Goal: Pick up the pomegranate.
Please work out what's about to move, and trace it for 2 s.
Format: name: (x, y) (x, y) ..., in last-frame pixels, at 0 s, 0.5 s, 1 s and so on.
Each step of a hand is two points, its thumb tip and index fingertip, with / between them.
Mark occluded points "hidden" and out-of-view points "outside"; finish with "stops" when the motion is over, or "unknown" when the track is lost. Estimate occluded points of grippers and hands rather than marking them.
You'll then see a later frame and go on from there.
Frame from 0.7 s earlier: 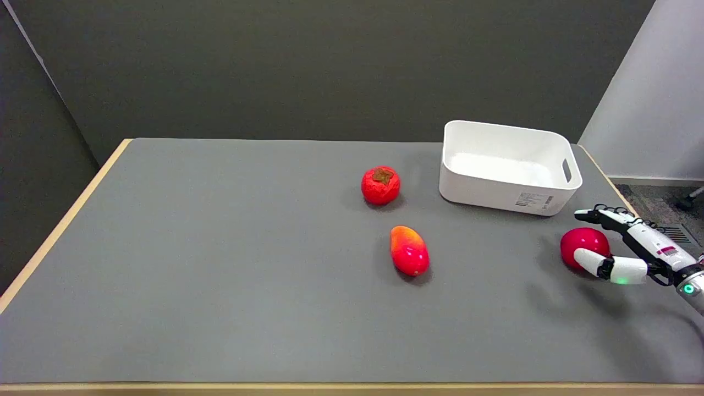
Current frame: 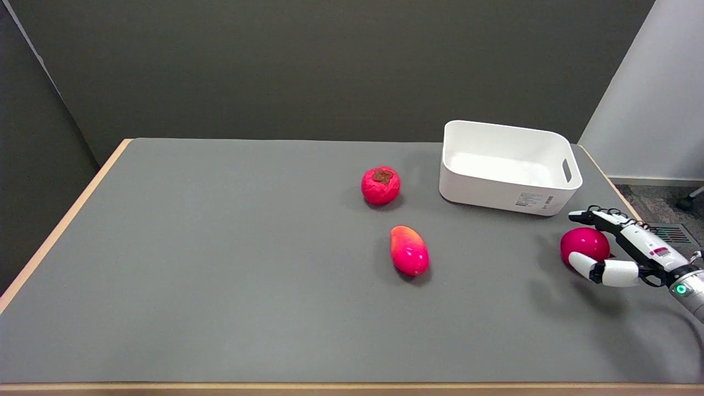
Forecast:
red pomegranate: (585, 250) (584, 249) (582, 249) (587, 217) (595, 164)
white robot hand: (571, 256)/(571, 216) (564, 261)/(570, 220) (558, 266)/(568, 225) (558, 239)/(572, 194) (562, 189)/(579, 141)

